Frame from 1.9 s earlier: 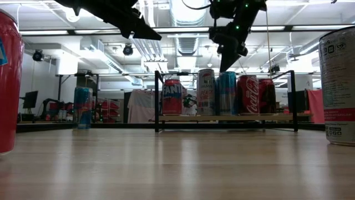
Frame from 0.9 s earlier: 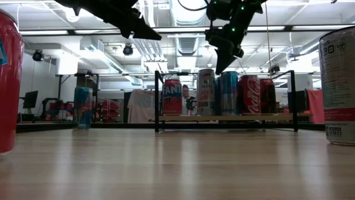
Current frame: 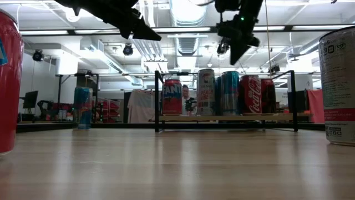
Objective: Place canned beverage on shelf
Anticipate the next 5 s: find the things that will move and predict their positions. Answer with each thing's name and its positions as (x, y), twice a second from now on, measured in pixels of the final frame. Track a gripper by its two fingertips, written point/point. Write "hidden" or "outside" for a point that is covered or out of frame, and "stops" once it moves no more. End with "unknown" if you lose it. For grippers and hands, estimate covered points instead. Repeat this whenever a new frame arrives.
robot's right gripper: (231, 65)/(232, 65) (238, 70)/(238, 70) (237, 72)/(237, 72) (236, 72)/(236, 72) (230, 70)/(230, 70) (224, 72)/(224, 72) (225, 68)/(225, 68) (232, 74)/(232, 74) (234, 75)/(234, 75) (234, 72)/(234, 72) (221, 70)/(221, 70)

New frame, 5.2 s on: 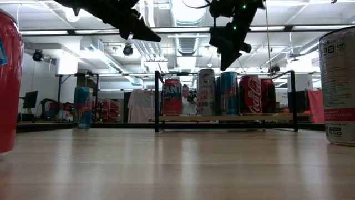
red Fanta can: (7, 82) (7, 82) (7, 82) (7, 82) (7, 82) (7, 82) (7, 82) (7, 82) (5, 80) (56, 74) (121, 68)
robot's left gripper: (160, 40)/(160, 40) (160, 35)/(160, 35) (134, 27)/(134, 27) outside outside outside (8, 17)/outside (3, 53)/outside outside (70, 31)/(31, 12) (152, 40)/(138, 38)
robot's right gripper: (222, 71)/(222, 71) (216, 28)/(217, 28) outside outside outside outside outside outside outside outside outside

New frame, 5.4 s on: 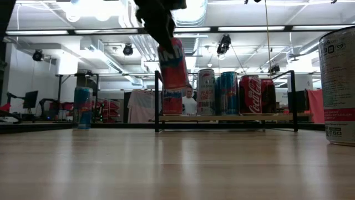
red Fanta can: (173, 64) (180, 77) (186, 89) (185, 93) stops
robot's left gripper: (175, 53)/(171, 52) (187, 64)/(184, 65) (188, 78)/(187, 80) (186, 81)/(186, 82) (188, 81)/(187, 82) (187, 76)/(187, 77) (184, 56)/(186, 54) (169, 45)/(172, 39) (152, 23)/(156, 15) (134, 16)/(135, 12) (126, 12)/(126, 11)
robot's right gripper: outside outside outside outside outside outside (223, 16)/(223, 16) (208, 46)/(208, 46) (202, 72)/(202, 72) (199, 79)/(199, 79) (195, 80)/(195, 80)

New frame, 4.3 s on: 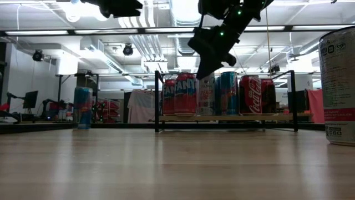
red Fanta can: (186, 94) (186, 94) (184, 94) (182, 94) (177, 94) (174, 94) stops
robot's left gripper: (141, 14)/(142, 8) (127, 13)/(128, 12) stops
robot's right gripper: (198, 79)/(198, 79) (197, 79)/(197, 79) (191, 77)/(191, 77) (193, 78)/(193, 78) (191, 81)/(191, 81) (187, 82)/(187, 82) (184, 67)/(184, 67) (179, 72)/(179, 72) (177, 74)/(177, 74) (176, 74)/(176, 74) (182, 63)/(182, 63)

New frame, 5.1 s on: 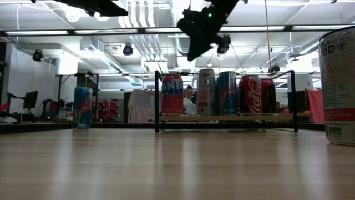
robot's left gripper: (128, 14)/(128, 14) (128, 14)/(128, 14) (128, 14)/(128, 14) (128, 15)/(128, 15) (128, 15)/(128, 15) (133, 20)/(133, 20) (142, 2)/(142, 2) outside outside outside outside
robot's right gripper: (189, 62)/(189, 62) (218, 71)/(219, 71) (221, 73)/(221, 73) (219, 69)/(219, 69) (219, 41)/(219, 41) (235, 9)/(235, 9) outside outside outside outside outside

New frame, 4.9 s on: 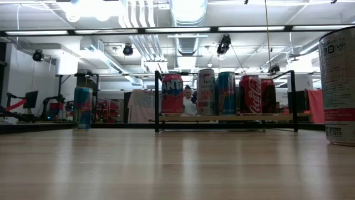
dark red soda can: hidden hidden hidden hidden hidden hidden hidden (138, 9) (144, 7) (148, 7) (171, 8)
robot's left gripper: outside outside outside outside outside outside (91, 9)/outside outside outside outside outside
robot's right gripper: outside outside outside outside outside outside outside outside outside/(172, 1) (133, 7)/(151, 19) (164, 20)/(172, 25)

